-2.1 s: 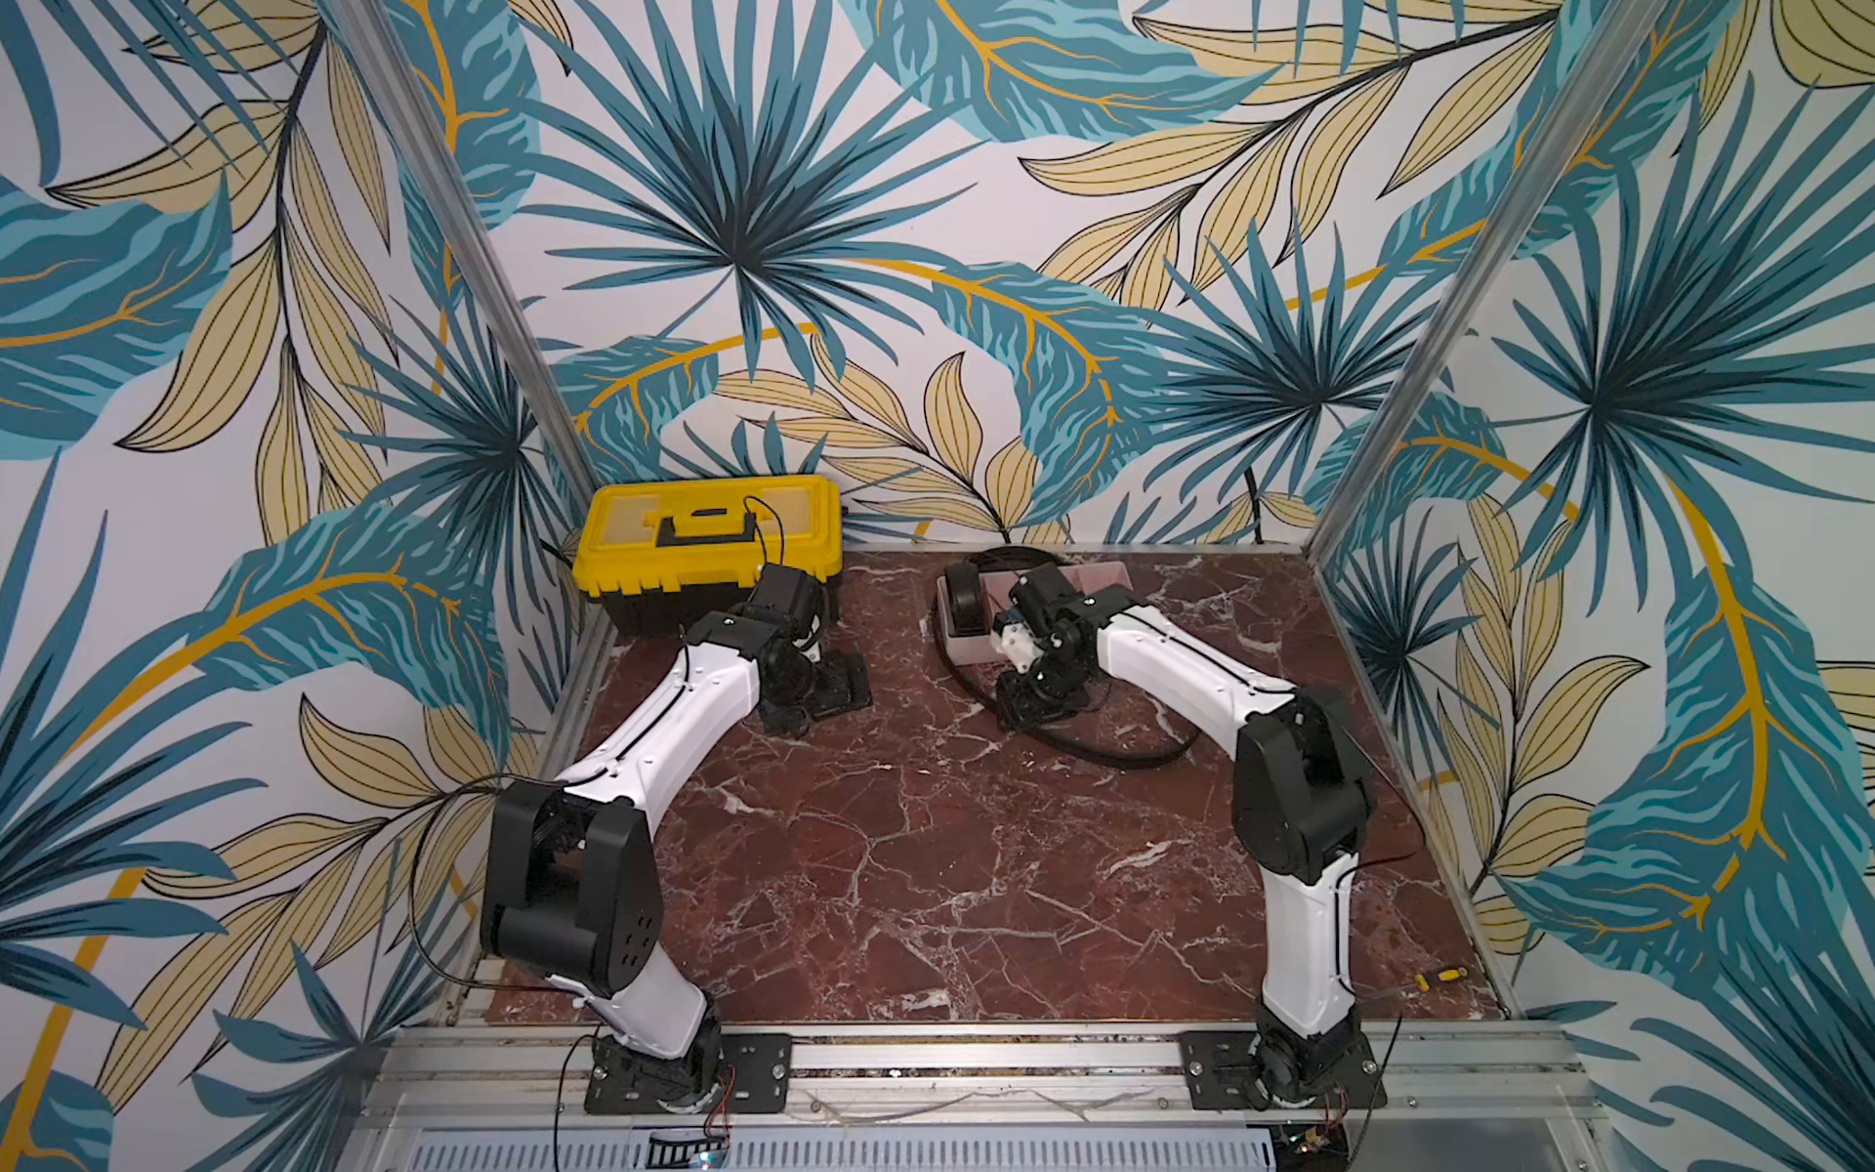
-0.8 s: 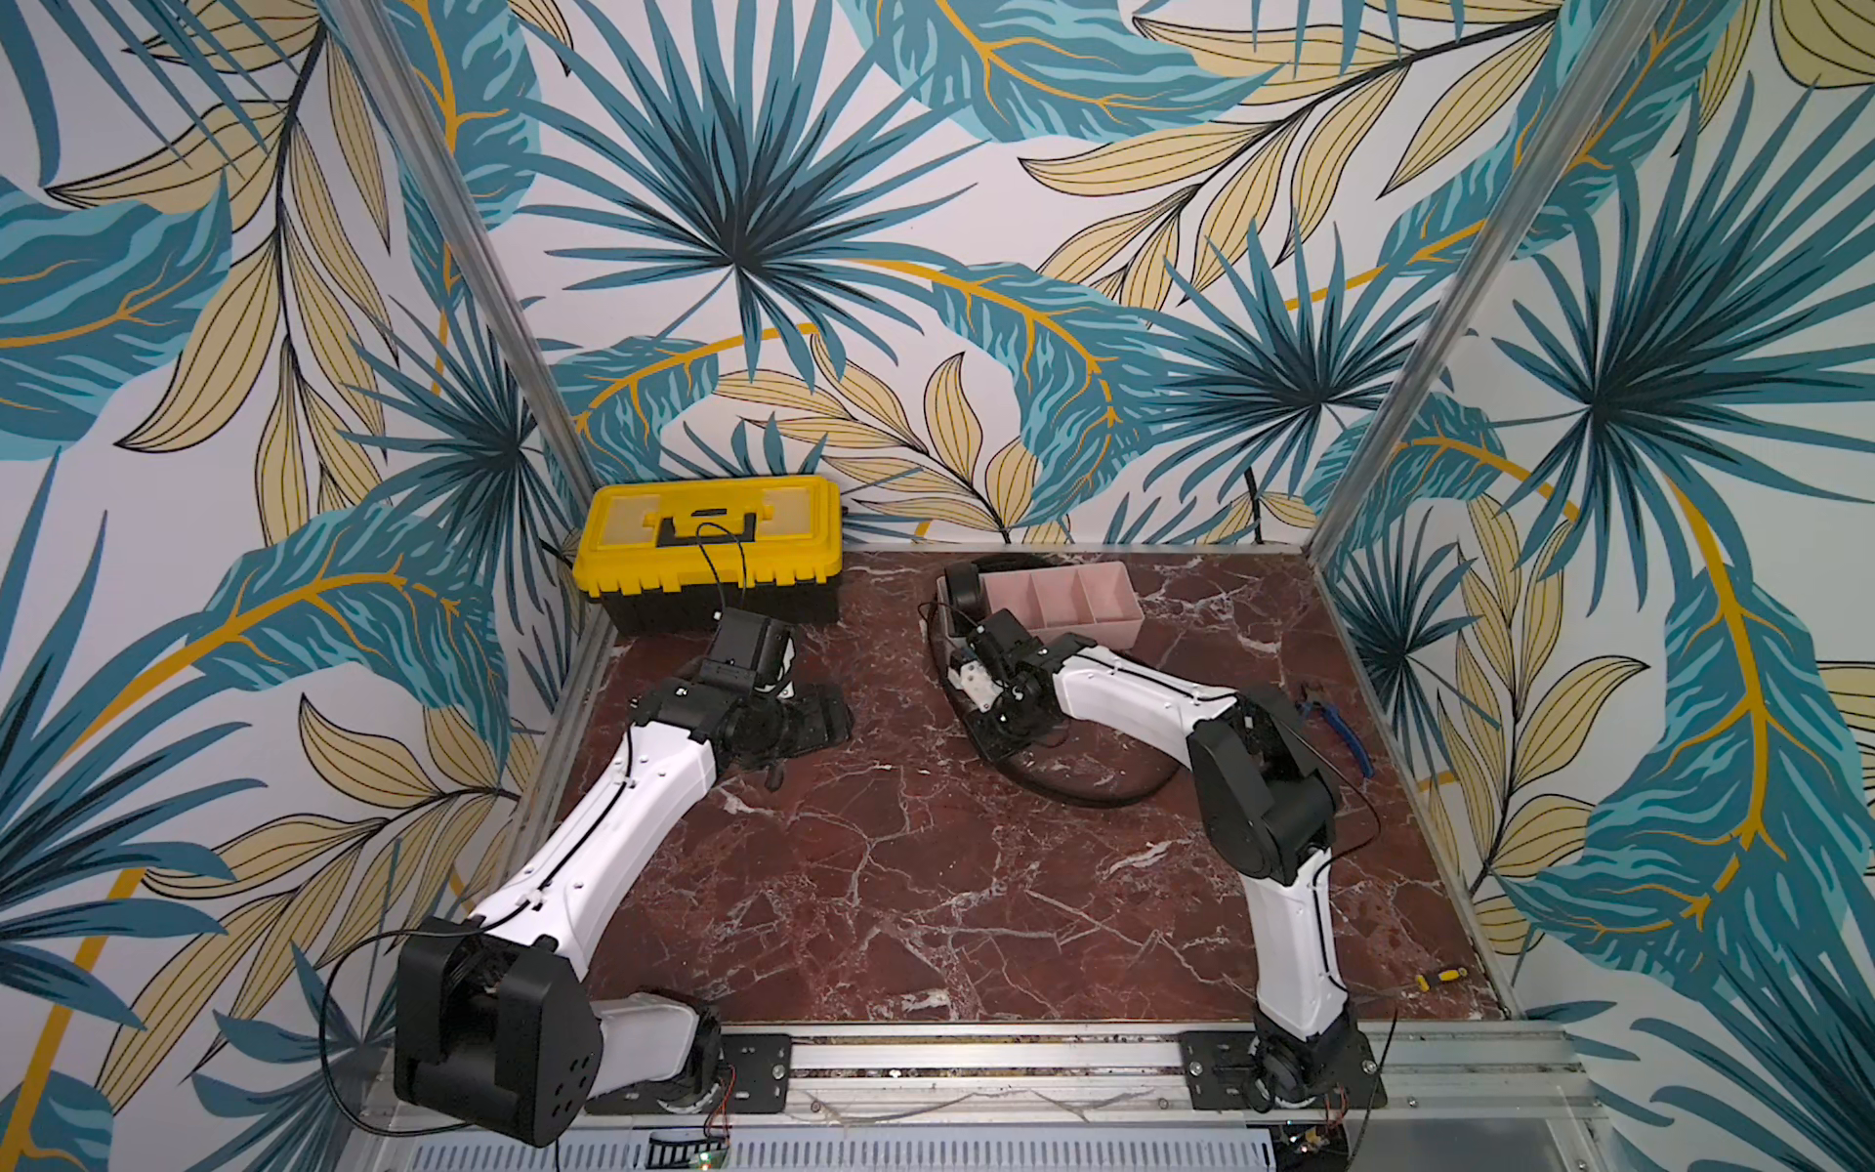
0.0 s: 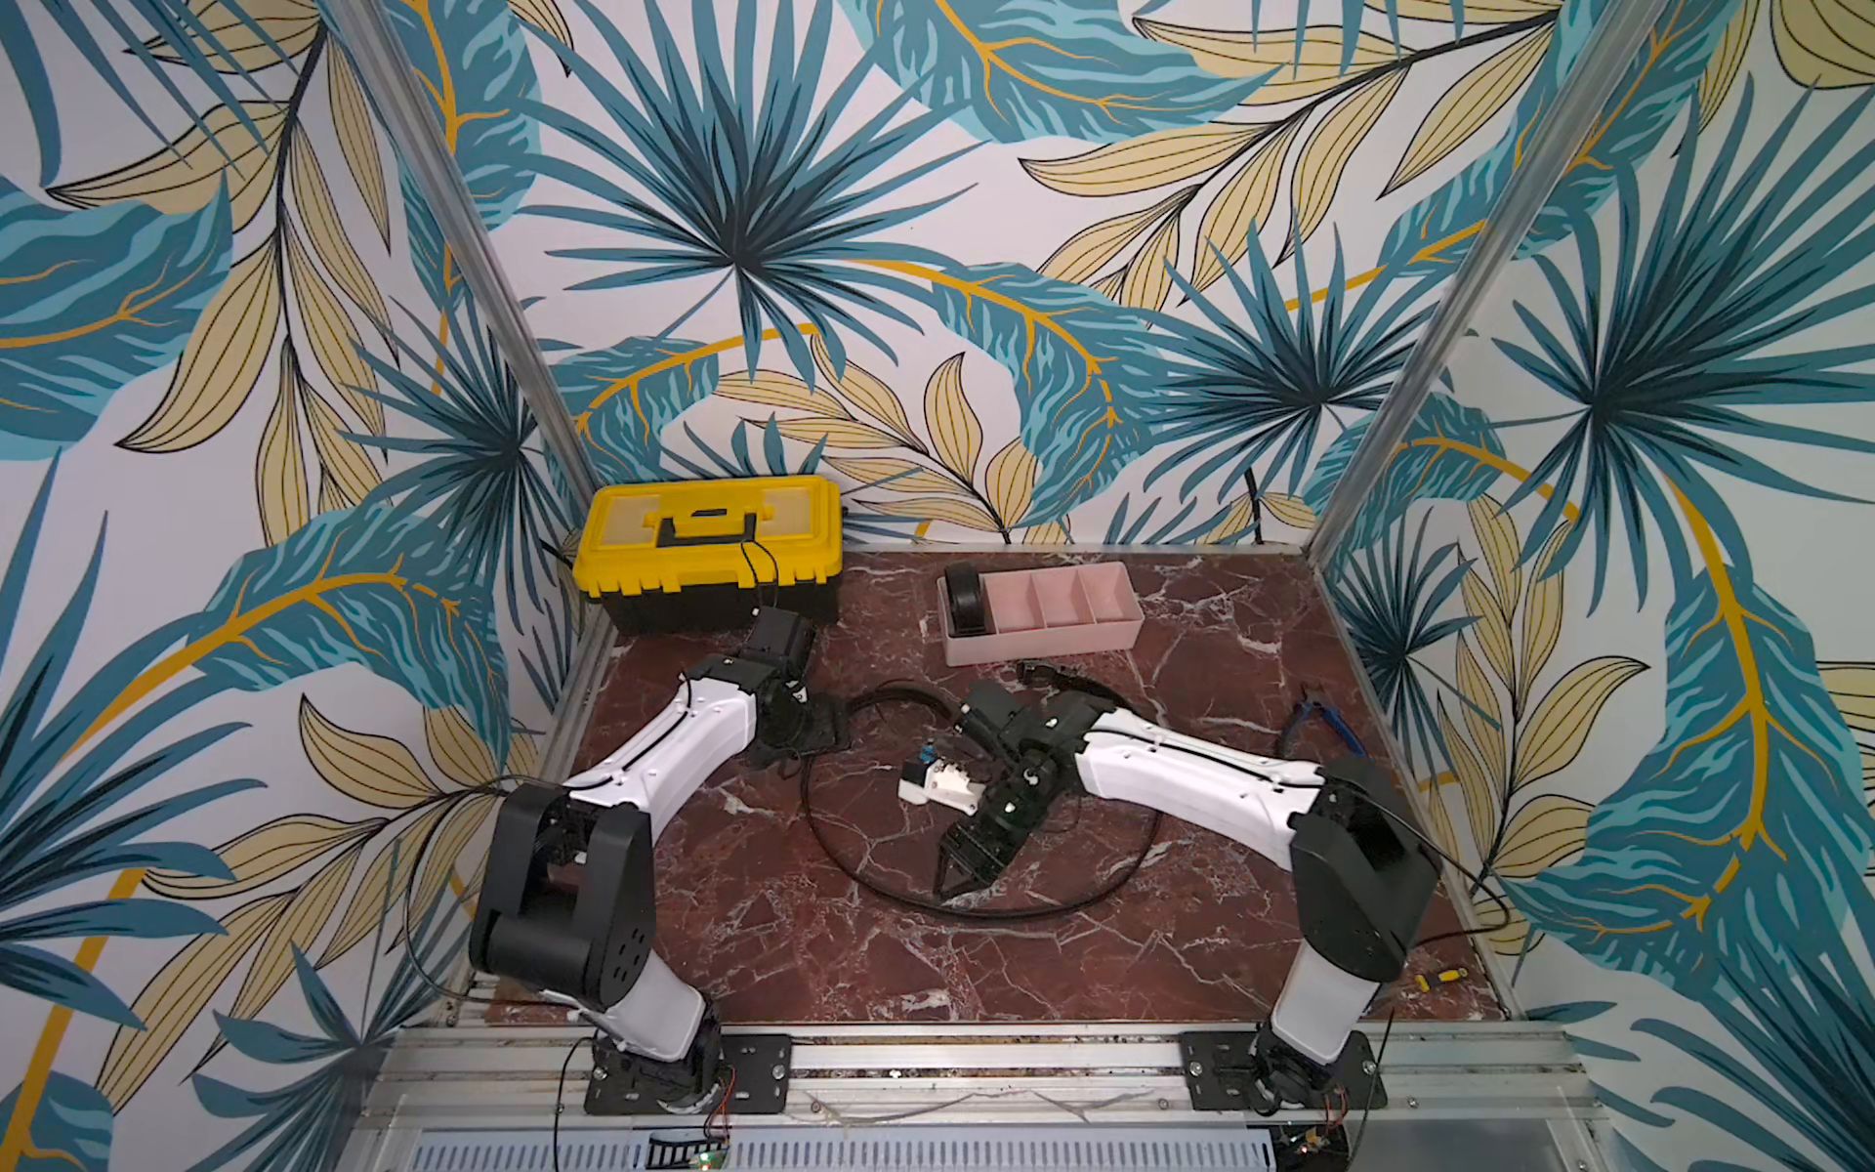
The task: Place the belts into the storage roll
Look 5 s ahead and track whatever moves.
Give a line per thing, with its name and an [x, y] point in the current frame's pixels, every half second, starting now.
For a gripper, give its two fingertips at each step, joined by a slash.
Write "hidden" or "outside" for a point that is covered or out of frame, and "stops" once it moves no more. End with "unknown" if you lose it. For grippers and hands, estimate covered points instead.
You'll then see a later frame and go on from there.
long black belt: [979, 794] [979, 794] [982, 792] [996, 780] [1014, 765] stops
robot's left gripper: [786, 756]/[843, 741] [797, 741]/[846, 728] [780, 784]/[829, 762] [822, 769]/[877, 756] [908, 785]/[938, 811] [937, 768]/[959, 793] [958, 771]/[973, 791] [979, 779]/[979, 779] stops
robot's right gripper: [940, 895]/[958, 871] [919, 707]/[945, 685] [930, 710]/[935, 706] [972, 748]/[973, 748] [958, 762]/[958, 763] [973, 769]/[973, 770] [988, 776]/[988, 777] [990, 773]/[991, 774] [1015, 705]/[1049, 769] [1068, 689]/[1129, 654] [1056, 834]/[1046, 766]

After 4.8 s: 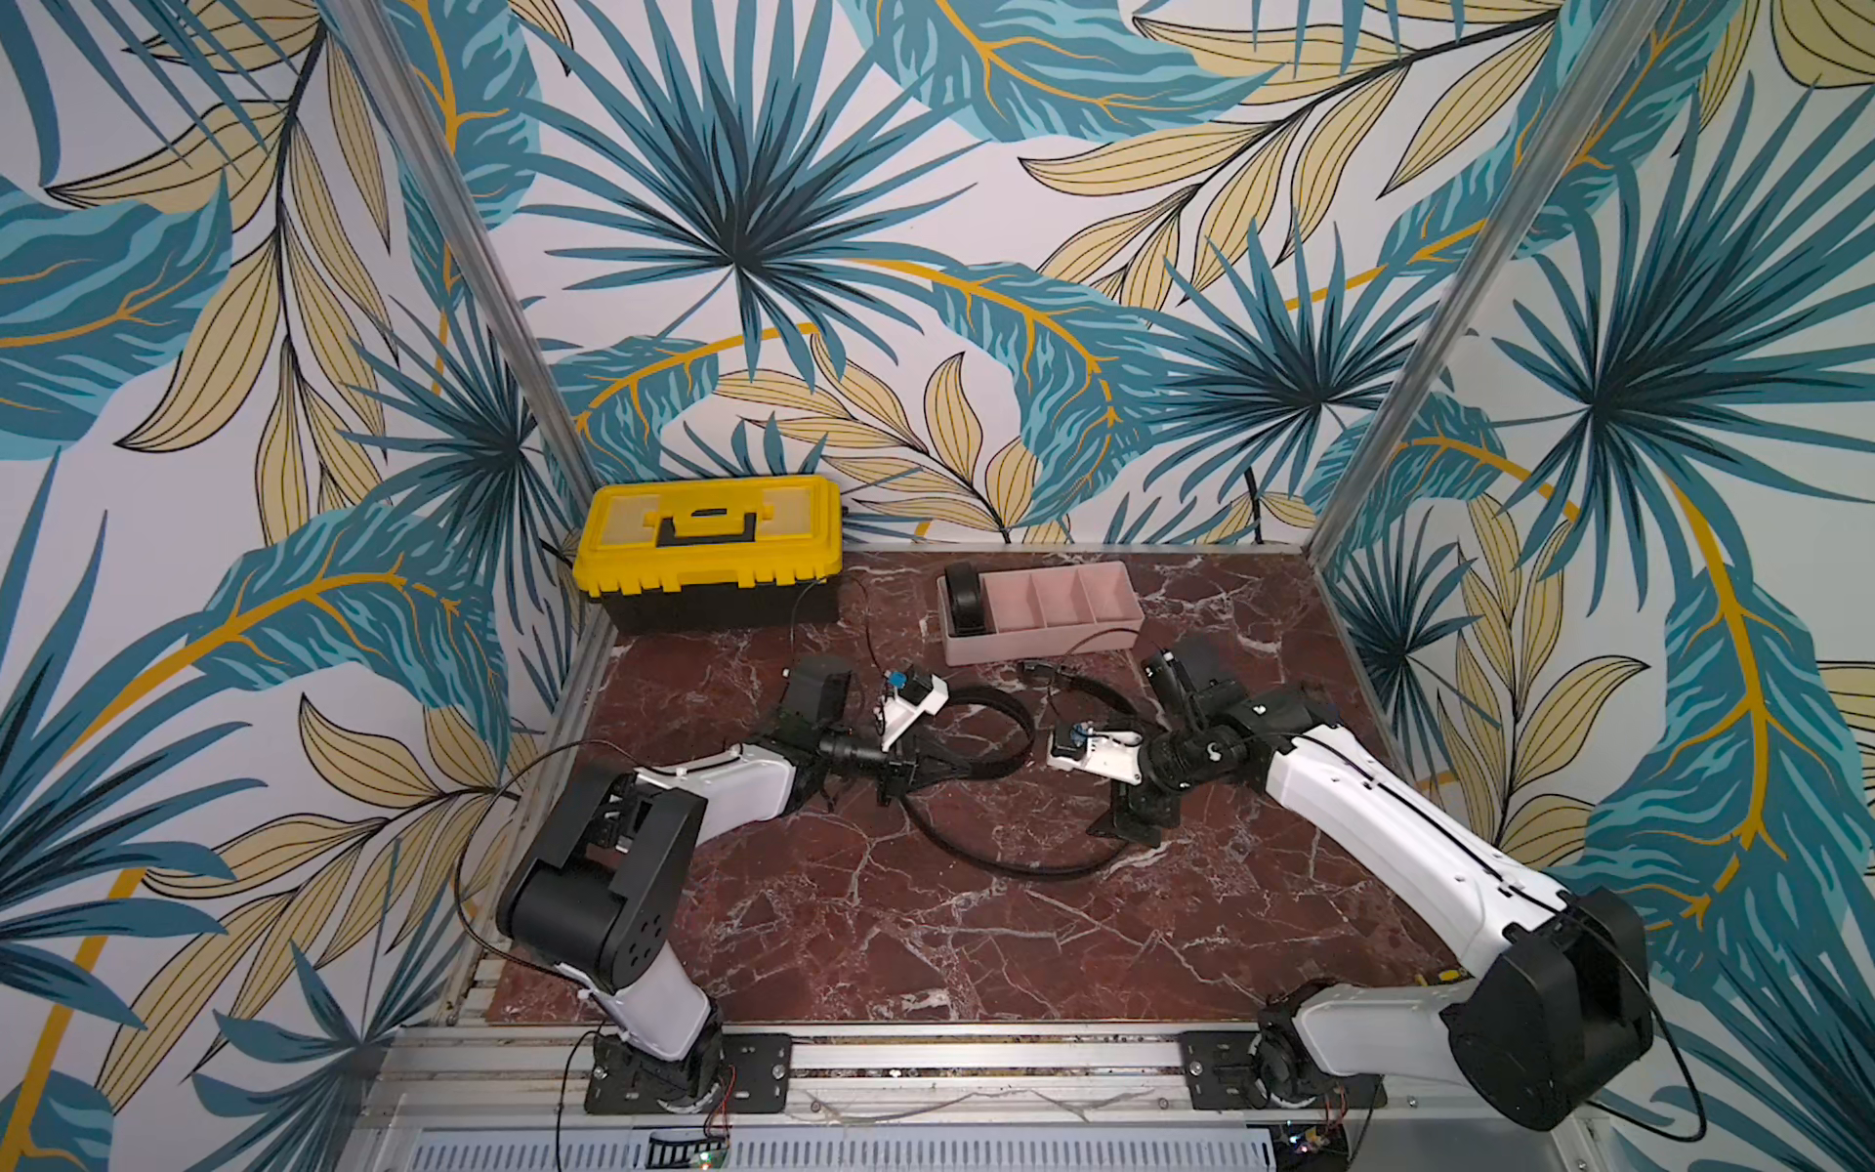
robot's left gripper: [969, 770]/[969, 771] [982, 792]/[982, 793] [978, 779]/[982, 794] [904, 706]/[952, 719] [856, 701]/[902, 688] [932, 725]/[971, 728] [972, 750]/[999, 755] [995, 768]/[1014, 775] [997, 777]/[1002, 779] [989, 769]/[989, 769] [984, 766]/[985, 766]
robot's right gripper: [1091, 830]/[1092, 759] [1013, 804]/[1008, 776] [1005, 794]/[1005, 793] [986, 762]/[986, 761] [994, 767]/[995, 767] [1005, 740]/[1005, 741] [1018, 741]/[1018, 742] [1027, 741]/[1027, 742] [1029, 742]/[1029, 743] [1030, 728]/[1032, 759] [1059, 662]/[1096, 685]

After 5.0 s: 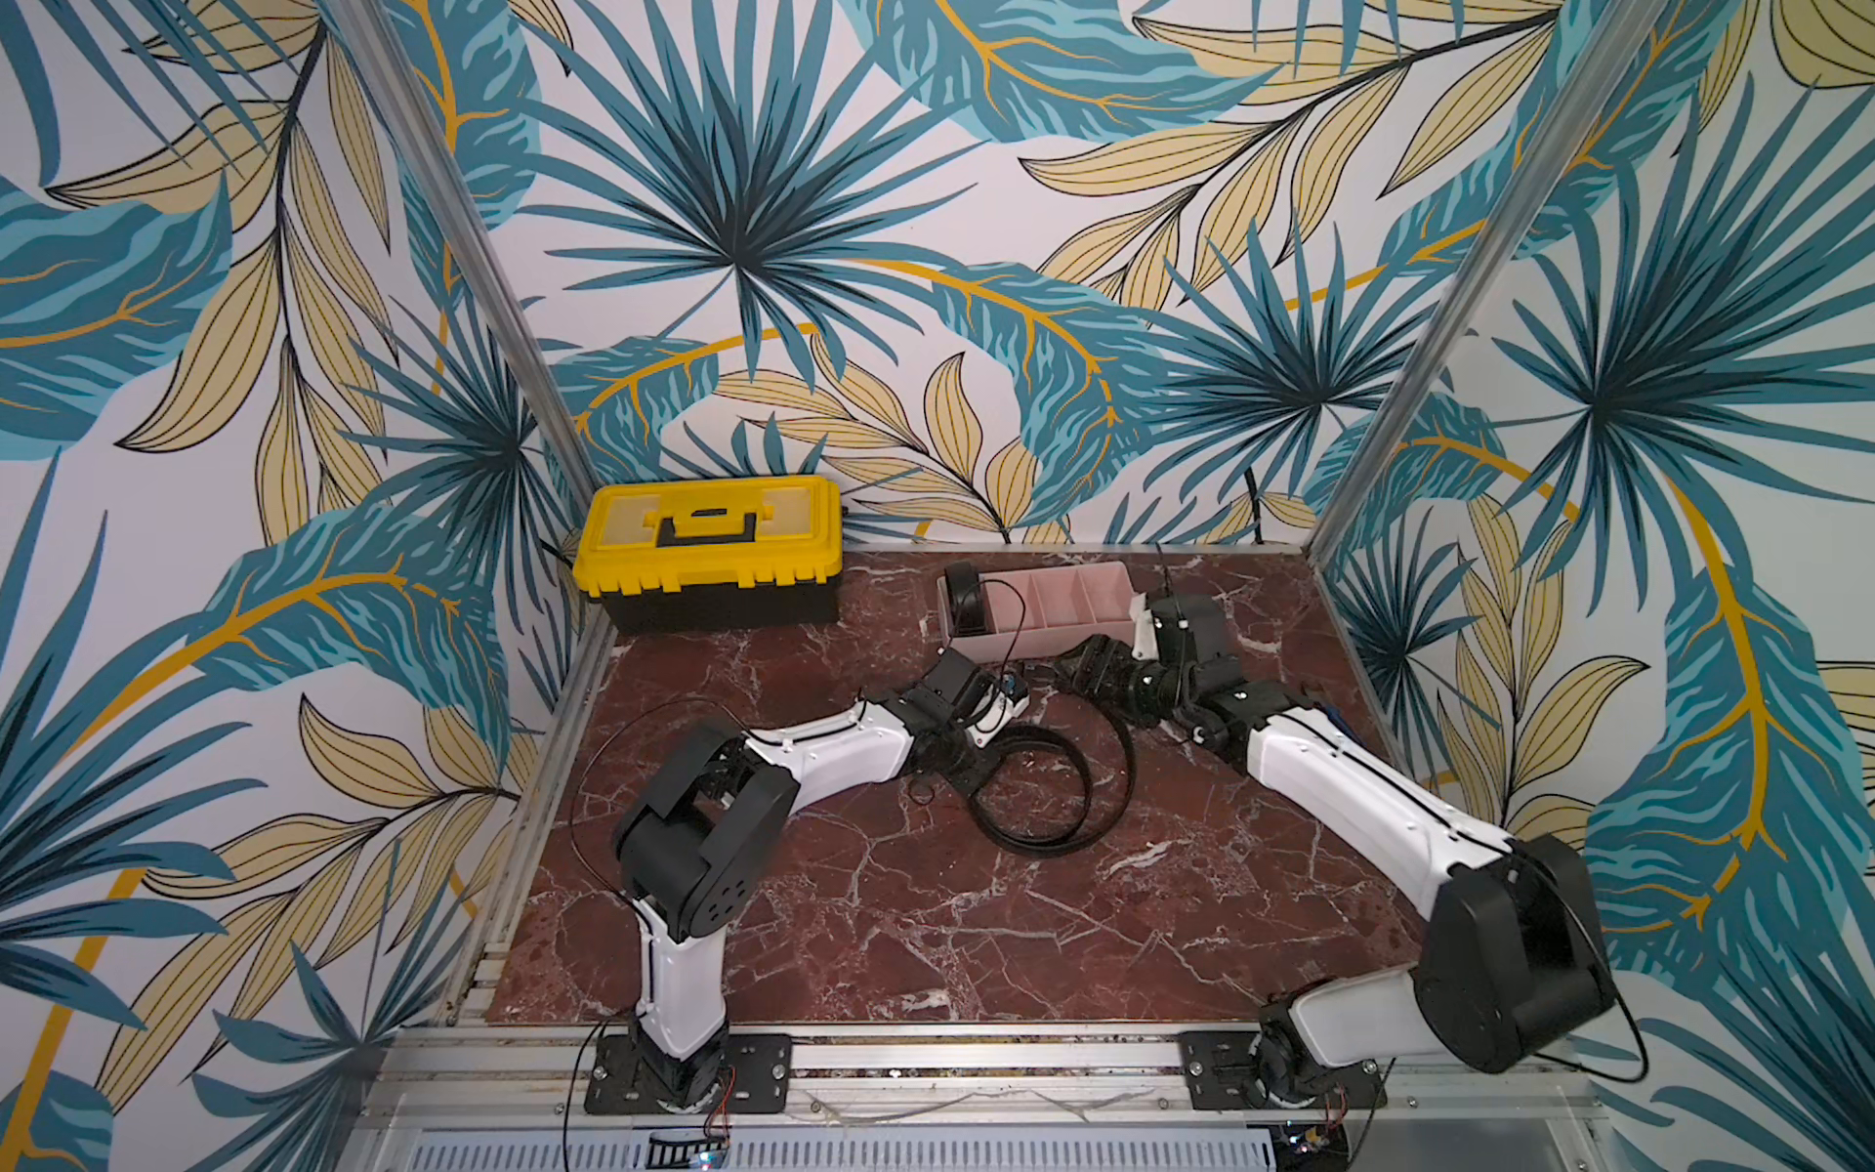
robot's right gripper: [1059, 662]/[1096, 685] [1114, 810]/[1128, 740] [1057, 802]/[1059, 761] [1033, 782]/[1034, 774] [1035, 780]/[1038, 760] [1033, 783]/[1036, 765] [1032, 775]/[1035, 756] [1032, 775]/[1036, 755] [1036, 778]/[1043, 747] [1045, 778]/[1053, 750] [1043, 785]/[1046, 776]

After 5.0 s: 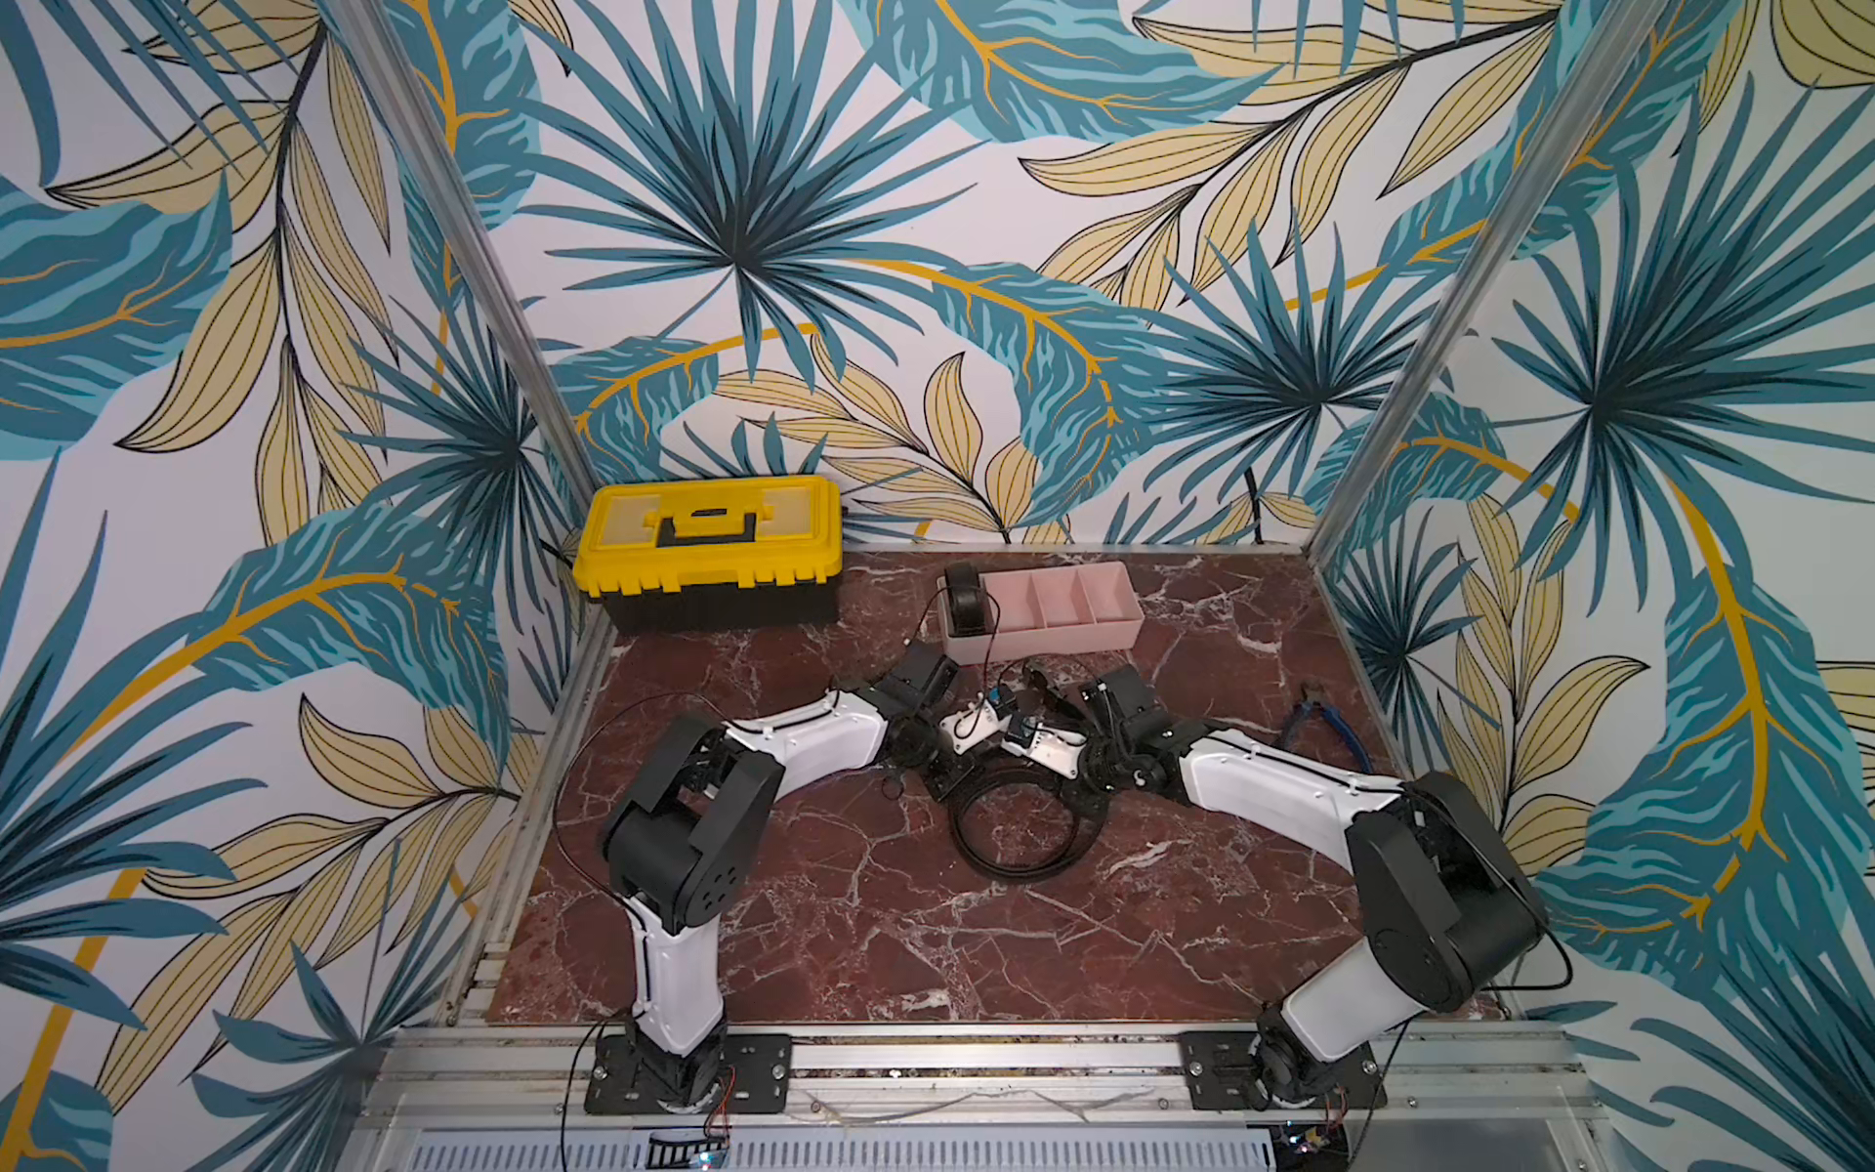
long black belt: [1028, 806] [1028, 806] [1017, 809] [1023, 806] [1031, 812] [1036, 816] [1037, 820] [1037, 820] [1037, 820] [1017, 809] [1017, 750]
robot's left gripper: [985, 786]/[985, 786] [981, 771]/[992, 783] [963, 711]/[983, 727] [994, 626]/[1027, 648] [1048, 668]/[1080, 689] [1037, 689]/[1073, 705] [1022, 700]/[1054, 724] [1025, 695]/[1046, 731] [1017, 725]/[1030, 753] [983, 725]/[988, 730] [910, 749]/[918, 752]
robot's right gripper: [1043, 785]/[1046, 776] [1051, 784]/[1051, 783] [1035, 796]/[1036, 796] [1061, 816]/[1062, 815] [1076, 821]/[1077, 821] [1080, 827]/[1081, 827] [1080, 828]/[1080, 827] [1079, 831]/[1080, 831] [1078, 831]/[1079, 830] [1050, 800]/[1051, 800] [1063, 743]/[1064, 744]

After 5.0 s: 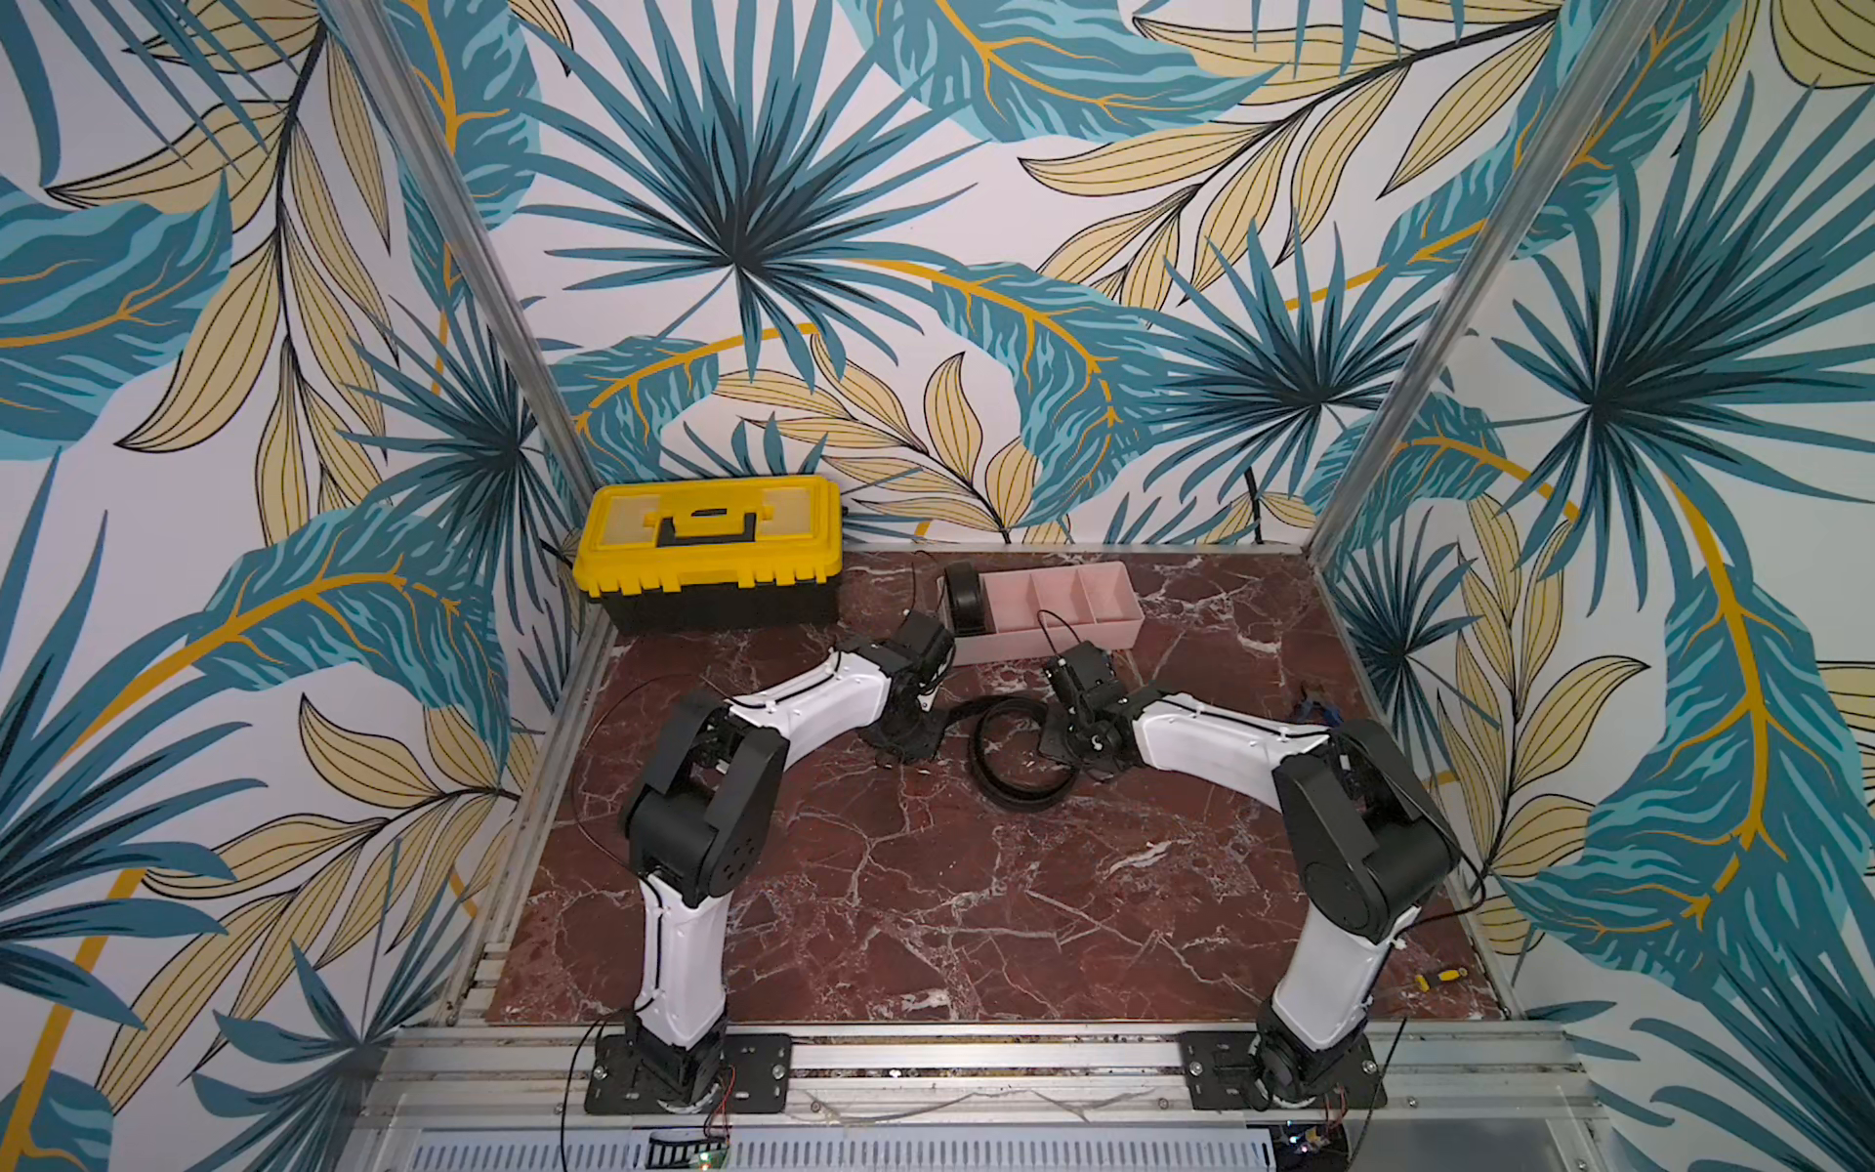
long black belt: [1017, 750] [1007, 746] [998, 742] [989, 737] [987, 735] [987, 735] [989, 740] [992, 743] [991, 746] [988, 781] [984, 807]
robot's left gripper: [910, 749]/[918, 752] [862, 799]/[871, 799] [867, 848]/[877, 847] [915, 828]/[952, 829] [841, 726]/[904, 702] [913, 699]/[972, 686] [941, 733]/[983, 726] [949, 730]/[955, 729] [944, 721]/[951, 723] [970, 741]/[974, 746] [970, 765]/[973, 771]
robot's right gripper: [1063, 743]/[1064, 744] [1046, 712]/[1047, 712] [1051, 719]/[1052, 719] [1036, 723]/[1037, 723] [1037, 724]/[1038, 724] [1036, 726]/[1037, 726] [1035, 727]/[1036, 727] [1020, 735]/[1025, 737] [996, 698]/[1060, 678] [1086, 767]/[1112, 699] [1054, 805]/[1048, 774]

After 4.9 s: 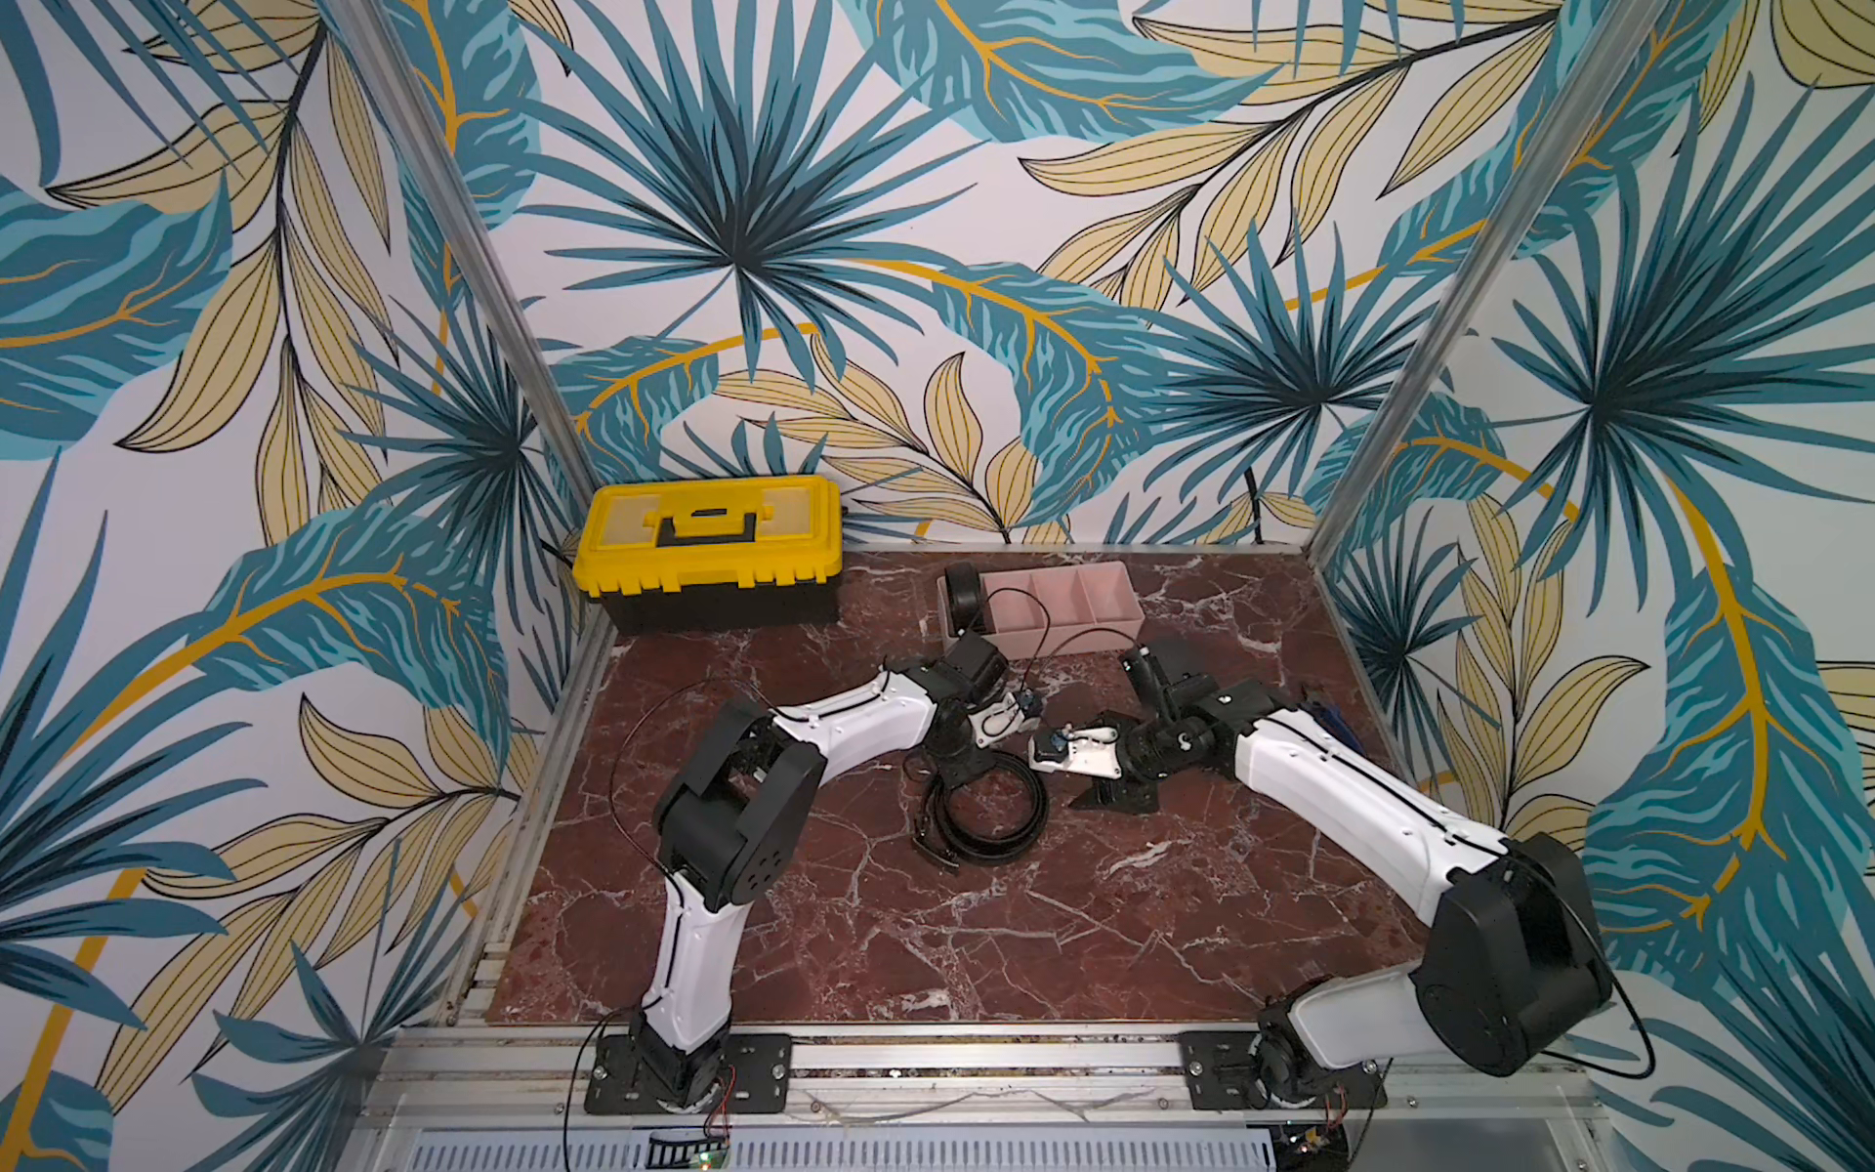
robot's left gripper: [970, 765]/[973, 771] [969, 765]/[973, 771] [969, 765]/[973, 770] [969, 765]/[973, 770] [969, 765]/[973, 770] [969, 765]/[972, 770] [968, 764]/[972, 770] [968, 764]/[972, 770] [968, 764]/[972, 770] [959, 742]/[986, 766] [900, 700]/[945, 712]
robot's right gripper: [1073, 804]/[1069, 763] [1017, 812]/[1013, 797] [1015, 819]/[1008, 797] [1014, 822]/[1008, 799] [1019, 819]/[1013, 795] [1015, 835]/[1008, 811] [1014, 830]/[1008, 806] [1012, 831]/[1007, 807] [1009, 826]/[1009, 825] stops

